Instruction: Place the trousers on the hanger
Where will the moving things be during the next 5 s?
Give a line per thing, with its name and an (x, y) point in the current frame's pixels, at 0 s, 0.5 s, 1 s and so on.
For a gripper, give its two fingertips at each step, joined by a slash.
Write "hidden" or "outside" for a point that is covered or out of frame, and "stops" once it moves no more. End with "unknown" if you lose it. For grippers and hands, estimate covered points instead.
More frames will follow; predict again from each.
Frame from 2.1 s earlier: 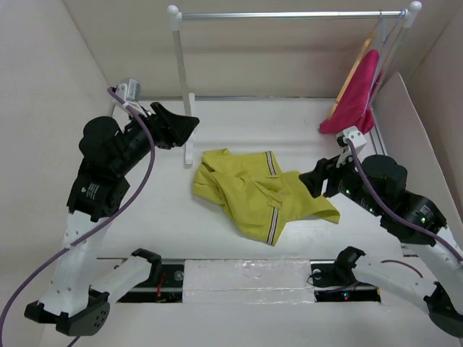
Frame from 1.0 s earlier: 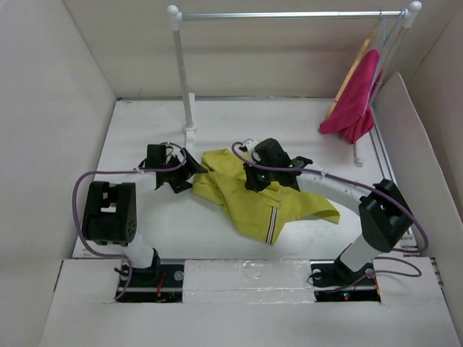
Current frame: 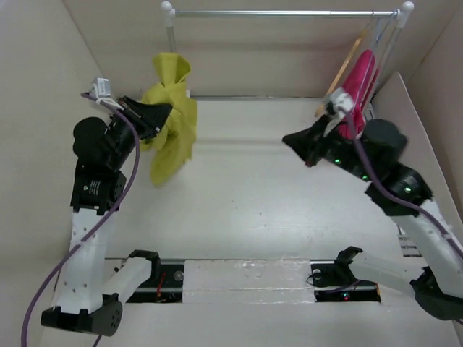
yellow-green trousers: (171, 120) (216, 176) (223, 180) (225, 177) (228, 171) (237, 166) (250, 172) (248, 175) (217, 114) (246, 207) (245, 209)
wooden hanger: (346, 69) (347, 70) (350, 70) (350, 71) (349, 71) (347, 70) (345, 70) (346, 66) (345, 50) (359, 73) (358, 71)
robot's left gripper: (170, 104)/(172, 103) (201, 132)/(203, 131) (248, 160)/(262, 155) (166, 156)/(185, 145) (200, 176)/(208, 169) (152, 96)/(154, 95) (142, 106)/(144, 105) (155, 106)/(156, 104) (98, 55)/(100, 53) (136, 170)/(147, 159) (202, 136)/(218, 134)
robot's right gripper: (283, 135)/(283, 135) (242, 192)/(255, 177) (240, 234)/(251, 222) (231, 238)/(243, 225) (251, 219)/(251, 219) (307, 150)/(307, 150) (333, 154)/(333, 154) (315, 127)/(315, 127) (354, 102)/(355, 101) (353, 202)/(354, 202) (334, 221)/(334, 221)

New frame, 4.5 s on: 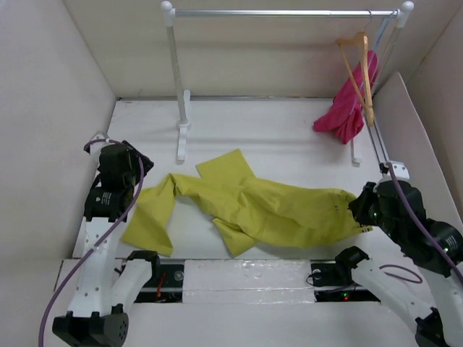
yellow-green trousers: (246, 207) (245, 209) (241, 207) (230, 199) (200, 182) (217, 200) (231, 207) (232, 206) (235, 200) (245, 182) (242, 184)
wooden hanger: (360, 73) (358, 71) (356, 70) (354, 71) (355, 71) (354, 71) (354, 71) (355, 71) (357, 70) (355, 66) (350, 67)
robot's left gripper: (134, 169)/(146, 158) (209, 137)/(226, 136) (236, 157)/(250, 161) (210, 138)/(212, 138) (103, 96)/(105, 95) (160, 122)/(175, 118) (237, 194)/(252, 199) (202, 201)/(220, 202) (217, 212)/(225, 212) (230, 219)/(235, 219) (138, 158)/(148, 146)
robot's right gripper: (353, 202)/(354, 203) (333, 220)/(333, 220) (330, 217)/(330, 217) (328, 205)/(328, 205) (327, 209)/(328, 209) (311, 225)/(321, 218) (324, 191)/(342, 198) (335, 187)/(343, 193) (348, 159)/(348, 159) (336, 144)/(349, 153) (280, 189)/(286, 188)

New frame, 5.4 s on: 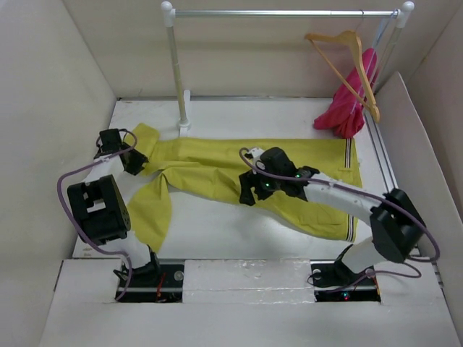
yellow-green trousers: (242, 184) (243, 185) (245, 189) (247, 192) (250, 190) (254, 188) (252, 191) (252, 191) (252, 191) (251, 194) (250, 199)
robot's left gripper: (142, 167)/(146, 161) (137, 162)/(141, 156) (136, 183)/(148, 170) (147, 210)/(163, 196) (147, 176)/(149, 175) (115, 182)/(121, 178) (106, 181)/(124, 160) (125, 191)/(142, 177) (141, 185)/(143, 184) (120, 153)/(130, 142) (124, 193)/(143, 182)
robot's right gripper: (241, 201)/(254, 193) (238, 188)/(238, 188) (253, 250)/(260, 240) (247, 228)/(257, 215) (256, 207)/(269, 196) (273, 207)/(287, 200) (274, 209)/(274, 209) (215, 223)/(223, 211) (206, 233)/(206, 233) (215, 268)/(216, 264) (226, 272)/(230, 257)

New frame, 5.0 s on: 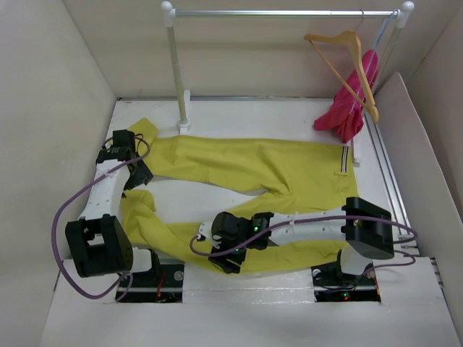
yellow-green trousers: (250, 200) (250, 200) (250, 200) (251, 198) (253, 188) (253, 195) (253, 195) (253, 195) (253, 195) (257, 194) (265, 193)
robot's left gripper: (126, 195)/(144, 184) (142, 195)/(143, 194) (119, 196)/(137, 185) (135, 191)/(137, 190) (116, 163)/(118, 161) (101, 215)/(104, 182) (131, 163)/(132, 161) (195, 133)/(197, 132) (185, 140)/(187, 139) (170, 141)/(177, 136) (156, 148)/(173, 138)
robot's right gripper: (226, 272)/(229, 257) (226, 240)/(232, 226) (238, 224)/(246, 212) (246, 215)/(254, 204) (251, 210)/(259, 199) (259, 212)/(268, 202) (272, 194)/(272, 194) (332, 161)/(346, 169) (344, 167)/(357, 178) (348, 171)/(348, 171) (381, 162)/(382, 163)

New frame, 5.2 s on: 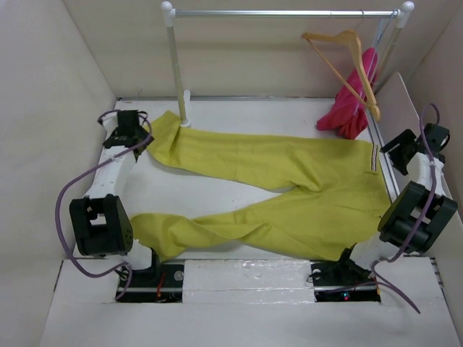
yellow-green trousers: (268, 192) (268, 192) (268, 192) (265, 194) (261, 195) (260, 196) (260, 195) (263, 192) (273, 183) (260, 192) (260, 193)
robot's left gripper: (130, 156)/(144, 142) (134, 149)/(145, 137) (137, 140)/(141, 136) (117, 157)/(118, 155) (97, 156)/(104, 143) (112, 139)/(119, 127) (122, 146)/(131, 135) (124, 147)/(133, 137) (114, 139)/(122, 129) (102, 160)/(114, 146) (119, 184)/(135, 173)
robot's right gripper: (381, 150)/(392, 164) (311, 188)/(311, 188) (261, 200)/(263, 199) (221, 210)/(230, 203) (162, 211)/(168, 198) (156, 226)/(164, 214) (160, 218)/(170, 208) (163, 201)/(163, 201) (149, 157)/(149, 157) (169, 217)/(180, 202) (217, 194)/(219, 192)

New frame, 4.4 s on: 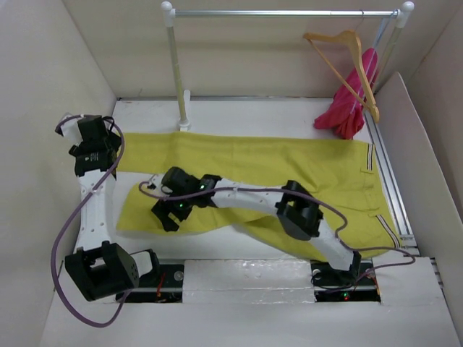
robot's left gripper: (100, 155)/(111, 141) (118, 183)/(135, 172) (135, 196)/(147, 190) (132, 192)/(133, 191) (97, 170)/(98, 169) (108, 152)/(123, 139) (172, 174)/(190, 167) (175, 177)/(191, 173) (155, 182)/(176, 172) (160, 195)/(175, 187) (172, 199)/(174, 198)
robot's right gripper: (166, 228)/(176, 213) (212, 188)/(212, 188) (245, 179)/(254, 171) (280, 168)/(292, 162) (308, 168)/(327, 168) (335, 172)/(346, 179) (368, 157)/(383, 170) (366, 169)/(366, 169) (387, 135)/(393, 140) (343, 139)/(352, 149) (308, 176)/(318, 181)

